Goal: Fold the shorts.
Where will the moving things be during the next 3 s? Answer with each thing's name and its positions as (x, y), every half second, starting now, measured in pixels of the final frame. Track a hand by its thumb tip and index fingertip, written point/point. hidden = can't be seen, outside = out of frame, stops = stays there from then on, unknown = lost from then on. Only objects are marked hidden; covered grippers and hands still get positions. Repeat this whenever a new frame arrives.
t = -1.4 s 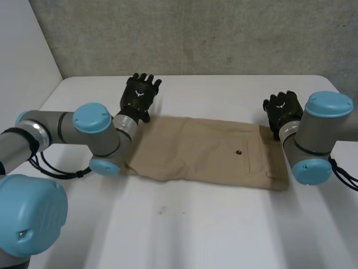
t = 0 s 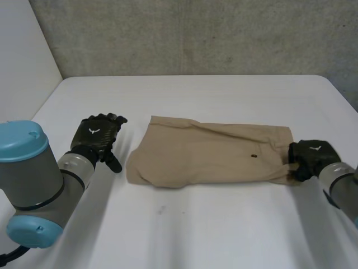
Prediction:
khaki shorts: (208, 152) (209, 156) (211, 158) (212, 158) (213, 163) (211, 167) (209, 171)
left black-gloved robot hand: (119, 170)/(126, 120) (120, 171)/(127, 120) (133, 157)/(142, 104) (164, 138)/(176, 84) (191, 145)/(208, 97) (184, 165)/(201, 120) (169, 189)/(184, 146)
right black-gloved robot hand: (294, 177)/(291, 160) (217, 180)/(209, 169) (191, 170)/(177, 145) (233, 150)/(215, 101) (261, 148)/(249, 98) (252, 162)/(240, 116) (234, 181)/(219, 140)

